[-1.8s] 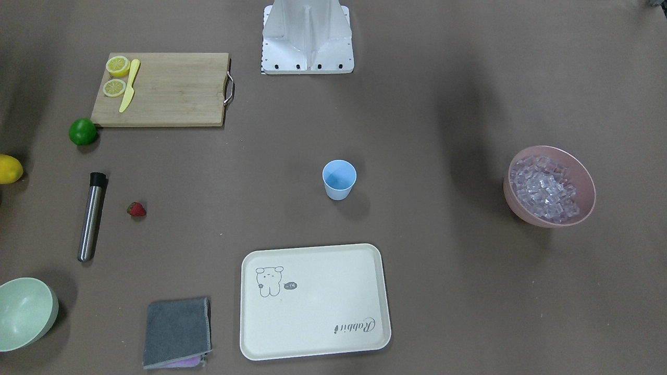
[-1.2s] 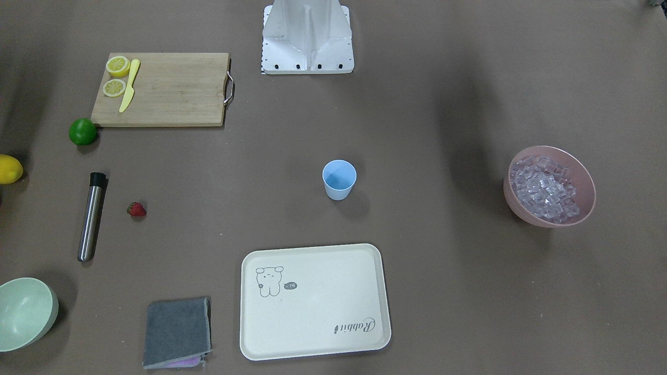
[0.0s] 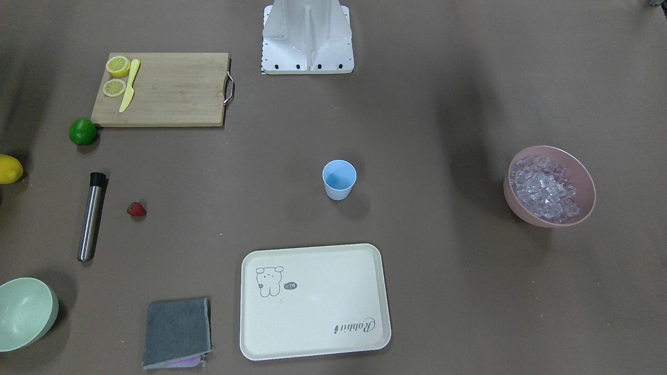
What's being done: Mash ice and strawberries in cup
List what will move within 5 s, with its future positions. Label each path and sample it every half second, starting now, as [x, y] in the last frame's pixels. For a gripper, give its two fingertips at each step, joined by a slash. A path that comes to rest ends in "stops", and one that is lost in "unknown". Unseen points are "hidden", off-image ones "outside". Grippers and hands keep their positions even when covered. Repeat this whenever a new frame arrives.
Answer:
robot's left gripper: outside outside outside outside outside outside [659, 155]/[621, 158] [621, 167]/[589, 175] [604, 170]/[573, 181] [578, 178]/[550, 192] [573, 186]/[547, 200]

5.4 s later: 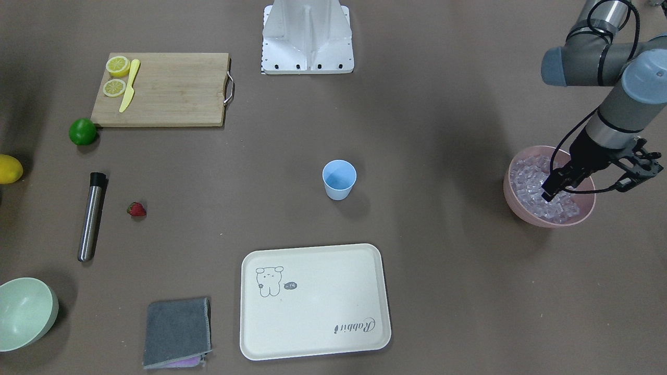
clear ice cube: [548, 193] [548, 193] [548, 193] [548, 193] [548, 192] [548, 190] [557, 188] [576, 184] [518, 180] [445, 177] [371, 174]
robot's left gripper: [570, 186]/[545, 198] [569, 183]/[545, 195] [567, 182]/[543, 194] [566, 182]/[545, 193] [561, 185]/[546, 192] [556, 186]/[546, 191] [560, 185]/[553, 188] [585, 181]/[578, 185] [532, 190]/[524, 193] [423, 181]/[414, 183] [365, 175]/[357, 176]

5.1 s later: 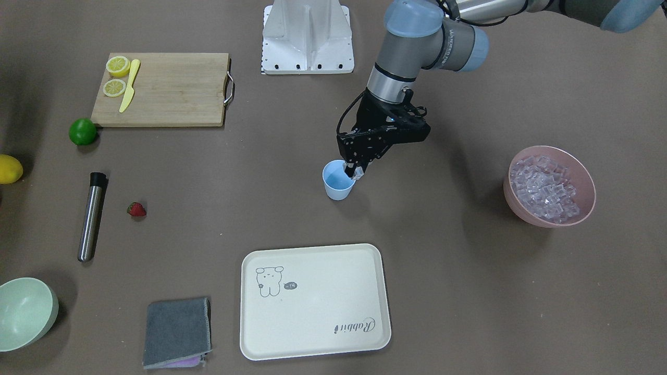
clear ice cube: [355, 173] [349, 175] [343, 177] [341, 182] stops
robot's left gripper: [359, 174]/[350, 175] [349, 172]/[341, 173] [350, 170]/[337, 172] [360, 165]/[327, 169] [408, 165]/[371, 172] [492, 172]/[452, 177] [549, 171]/[509, 173] [577, 175]/[537, 175] [573, 181]/[538, 184] [555, 185]/[525, 187] [550, 186]/[523, 189]

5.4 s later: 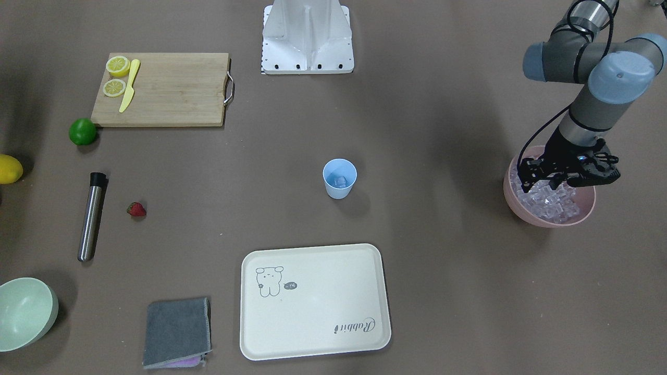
clear ice cube: [535, 192] [535, 192] [535, 192] [534, 191] [534, 191] [538, 187] [507, 188] [461, 184] [413, 178] [364, 171] [343, 171]
robot's left gripper: [550, 187]/[524, 190] [548, 188]/[522, 190] [543, 190]/[521, 192] [532, 189]/[522, 190] [534, 187]/[524, 188] [540, 184]/[530, 184] [518, 186]/[509, 186] [441, 179]/[432, 180] [372, 164]/[364, 165] [350, 164]/[342, 165] [348, 167]/[338, 167]

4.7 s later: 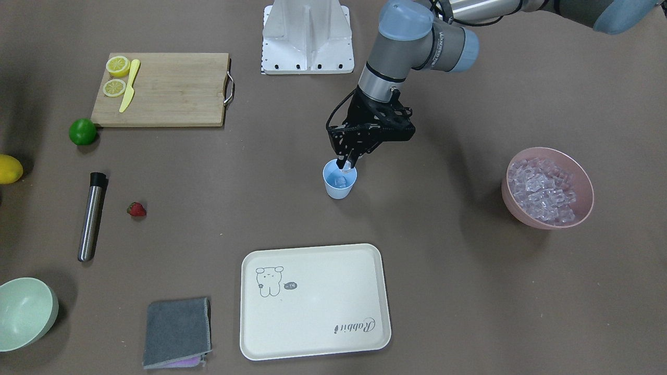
clear ice cube: [346, 169] [341, 173] [337, 176] stops
red strawberry: [137, 209] [137, 209] [137, 209] [137, 209] [137, 209] [137, 209] [137, 209] [136, 210] [136, 210] [136, 210] [193, 192]
robot's left gripper: [349, 166]/[340, 167] [353, 166]/[333, 167] [371, 164]/[337, 166] [419, 169]/[384, 170] [474, 161]/[439, 160] [491, 154]/[456, 151] stops
robot's right gripper: outside outside outside outside [131, 189]/[86, 205] [156, 188]/[114, 201] [155, 199]/[115, 210] [154, 201]/[114, 210] [151, 205]/[114, 213] [141, 210]/[126, 214] [157, 204]/[141, 209]

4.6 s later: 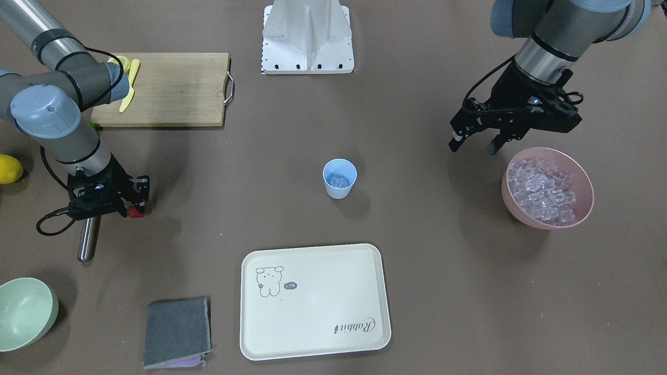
red strawberry: [135, 210] [200, 190] [264, 170] [316, 156] [327, 165] [339, 174] [343, 180] stops
robot's left gripper: [488, 153]/[453, 150] [490, 153]/[455, 150] [492, 154]/[457, 151] [493, 155]/[458, 153] [494, 157]/[459, 156] [494, 158]/[459, 156] [494, 157]/[459, 155] [492, 157]/[457, 155] [491, 158]/[456, 156] [483, 161]/[447, 158] [472, 161]/[436, 158]
robot's right gripper: [141, 211]/[126, 214] [164, 202]/[148, 207] [278, 163]/[263, 170] [332, 157]/[318, 163] [343, 164]/[329, 170] [349, 170]/[334, 178] [353, 161]/[320, 178] [285, 168]/[240, 182] [151, 204]/[101, 212] [99, 221]/[54, 230] [94, 231]/[50, 239]

